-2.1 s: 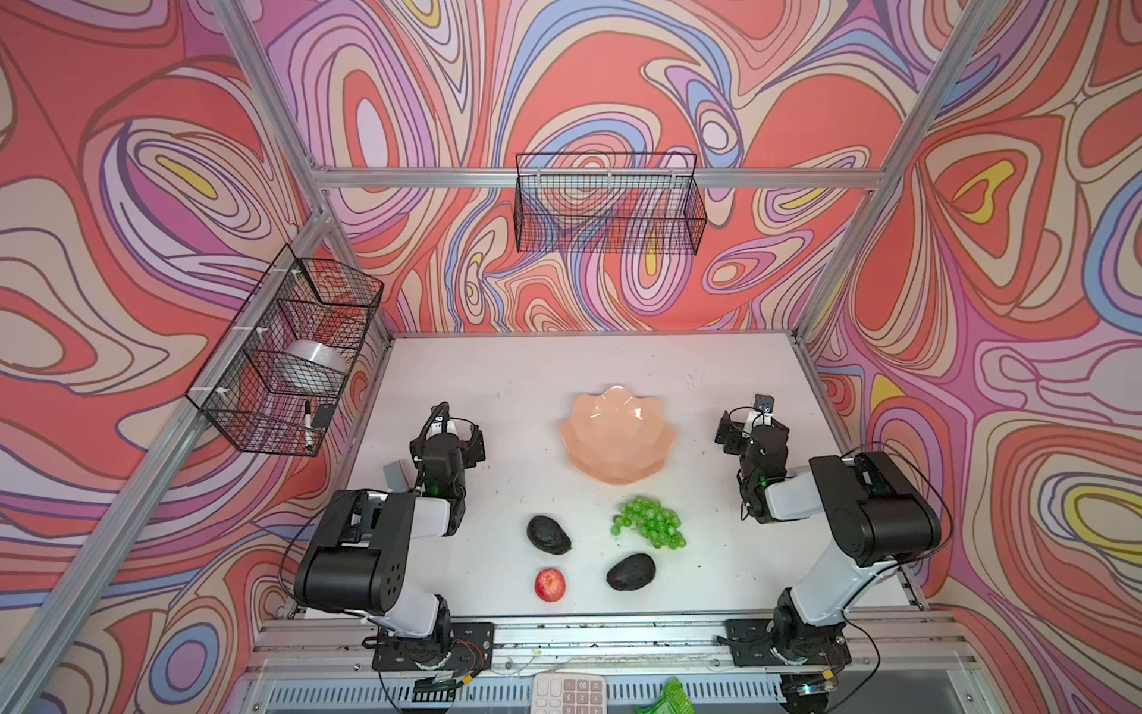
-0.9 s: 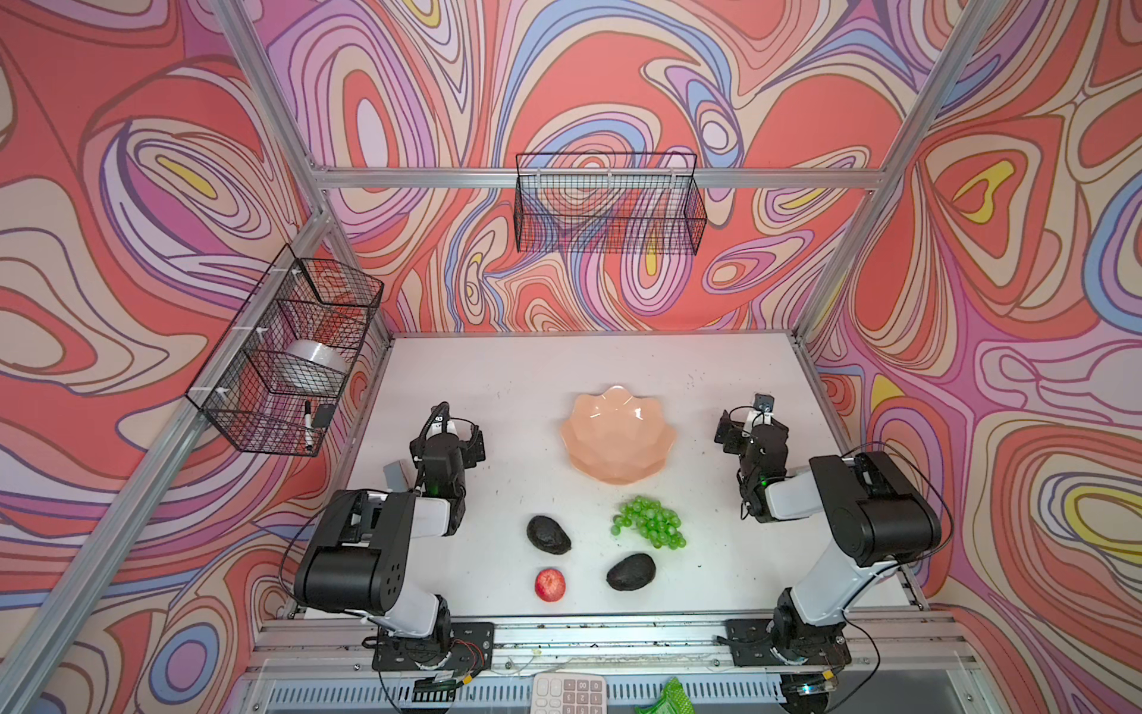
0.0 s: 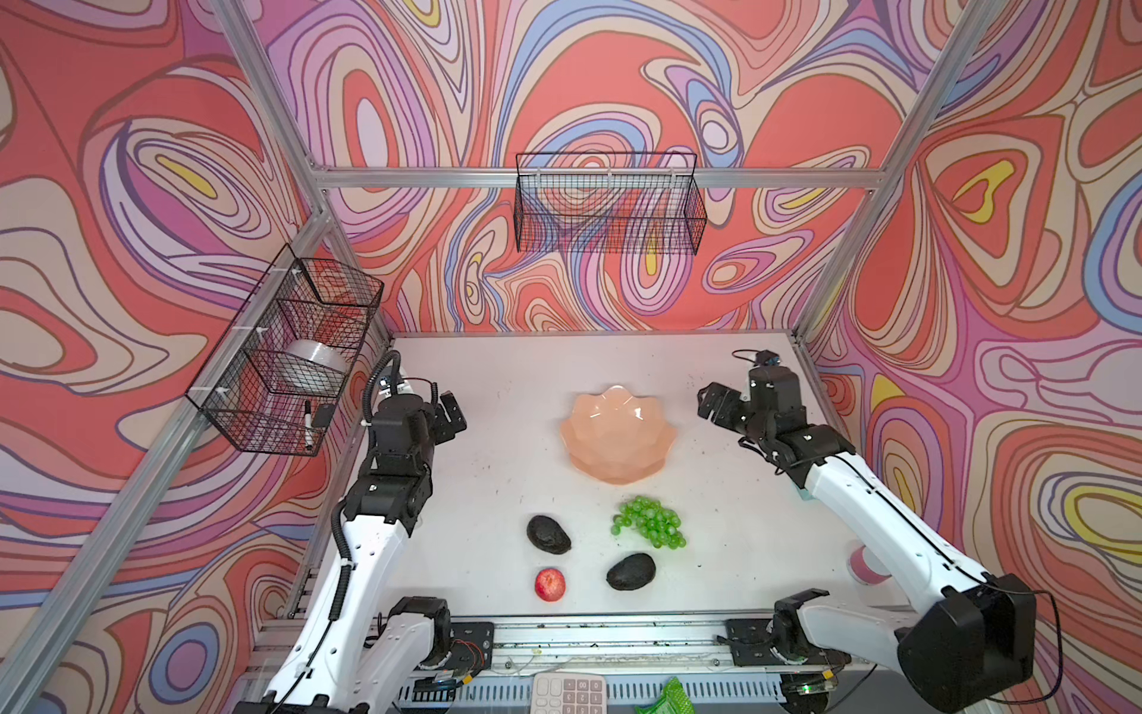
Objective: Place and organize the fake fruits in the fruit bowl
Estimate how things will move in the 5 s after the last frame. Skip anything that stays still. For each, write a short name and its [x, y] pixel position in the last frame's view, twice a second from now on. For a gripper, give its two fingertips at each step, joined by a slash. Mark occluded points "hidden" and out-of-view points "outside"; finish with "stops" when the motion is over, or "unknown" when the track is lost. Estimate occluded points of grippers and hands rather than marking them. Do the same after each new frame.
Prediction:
dark avocado: [630, 571] [630, 571] [630, 571] [626, 572] [616, 574] [613, 570] [614, 564] [614, 564] [614, 565] [612, 566] [615, 517]
right gripper: [701, 394]/[733, 391] [652, 506]/[666, 484] [614, 571]/[626, 546] [608, 580]/[625, 560] [596, 572]/[634, 569] [598, 520]/[640, 526] [605, 491]/[638, 499] [599, 558]/[628, 567] [598, 577]/[628, 561] [601, 577]/[626, 566] [603, 527]/[629, 518]

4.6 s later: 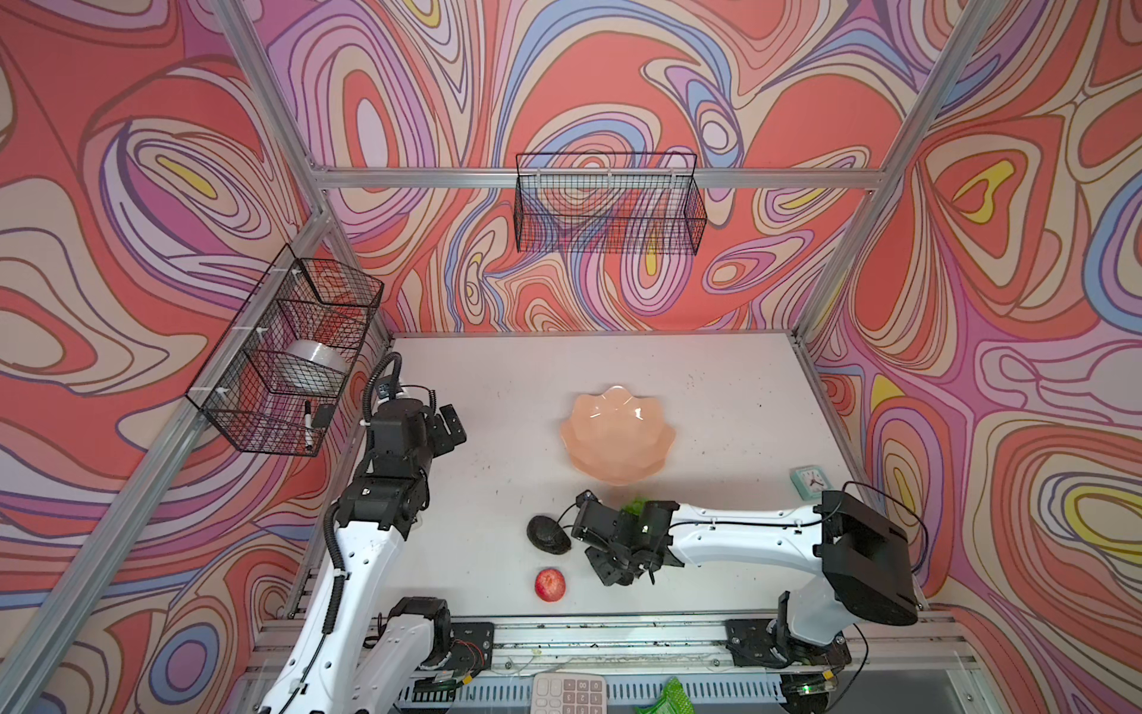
dark avocado: [612, 564] [615, 506] [619, 447] [618, 436] stops
left gripper: [405, 414]/[451, 405] [405, 414]/[451, 405] [405, 414]/[451, 405] [405, 414]/[451, 406] [412, 425]/[455, 418] [442, 464]/[477, 465] [486, 514]/[510, 528] [537, 550]/[543, 573] [541, 582]/[568, 587] [535, 587]/[567, 592] [525, 584]/[551, 587]
right gripper: [601, 575]/[626, 564] [603, 515]/[630, 506] [605, 455]/[633, 449] [604, 444]/[632, 438] [598, 440]/[635, 440] [604, 426]/[641, 429] [619, 411]/[650, 413] [633, 414]/[661, 416] [638, 420]/[667, 422] stops

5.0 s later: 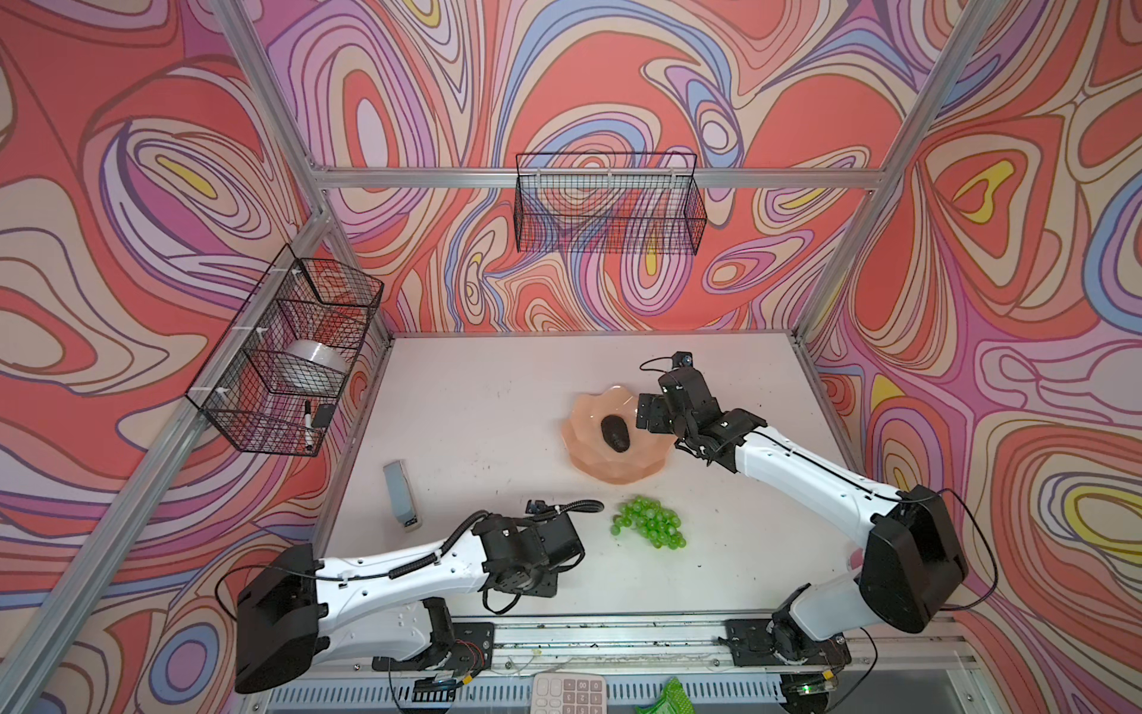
dark avocado: hidden hidden [548, 534] [548, 534] [548, 534] [548, 534] [548, 534] [548, 534] [548, 534] [567, 502] [610, 453]
left gripper: [525, 584]/[551, 587] [549, 506]/[576, 511] [573, 450]/[600, 455] [589, 451]/[615, 457] [588, 452]/[622, 460] [575, 437]/[616, 443] [485, 409]/[524, 404] [445, 412]/[484, 403] [430, 418]/[471, 409] stops
right gripper: [641, 421]/[669, 423] [655, 422]/[684, 423] [667, 424]/[696, 424] [672, 427]/[700, 427] [673, 428]/[701, 428] [674, 428]/[703, 428] [607, 493]/[629, 476] [560, 537]/[581, 507] [538, 554]/[558, 523] [560, 515]/[576, 493] [602, 465]/[620, 447]

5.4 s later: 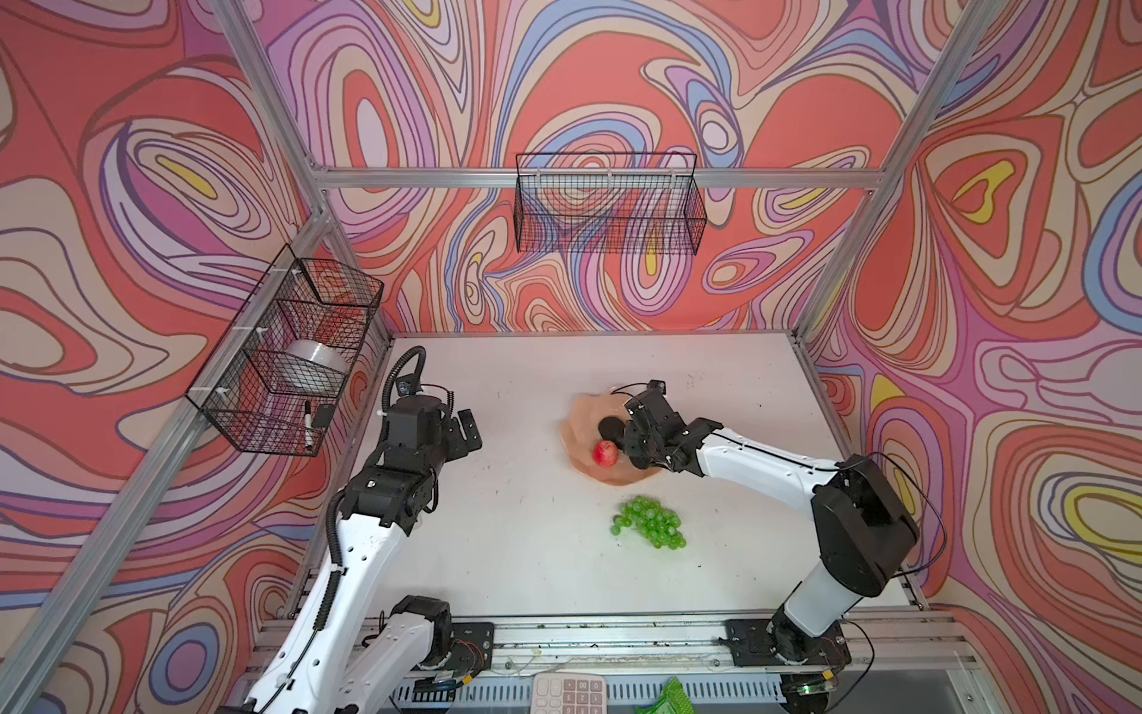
right gripper: [630, 459]/[651, 448] [626, 463]/[647, 448] [618, 461]/[642, 443] [633, 451]/[648, 429] [647, 483]/[656, 457] [649, 539]/[657, 509] [646, 534]/[655, 510] [653, 534]/[658, 514] [662, 541]/[666, 511] [660, 534]/[664, 500] [646, 537]/[655, 507]

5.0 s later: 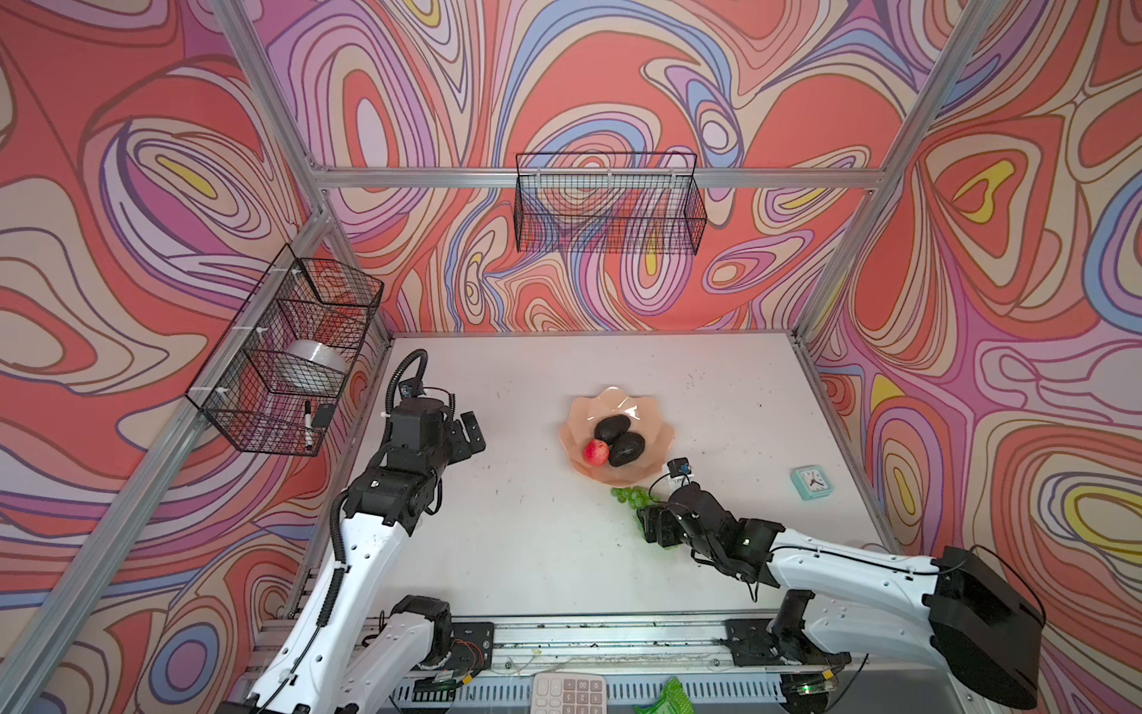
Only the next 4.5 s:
green grape bunch: [648, 512] [656, 510] [669, 509] [680, 468] [670, 429] [655, 423] [651, 432] stops
left gripper: [432, 419]/[473, 412] [432, 419]/[473, 412] [432, 419]/[473, 412] [432, 419]/[473, 412] [432, 419]/[473, 412] [432, 419]/[473, 412] [432, 419]/[473, 412] [430, 419]/[472, 412] [424, 426]/[470, 417] [414, 452]/[473, 443]
right gripper: [646, 537]/[655, 507] [655, 536]/[662, 513] [672, 534]/[676, 514] [678, 494]/[684, 474] [665, 452]/[672, 434] [651, 439]/[659, 421] [645, 440]/[654, 420] [647, 430]/[662, 404] [685, 407]/[713, 395] [716, 422]/[766, 424]

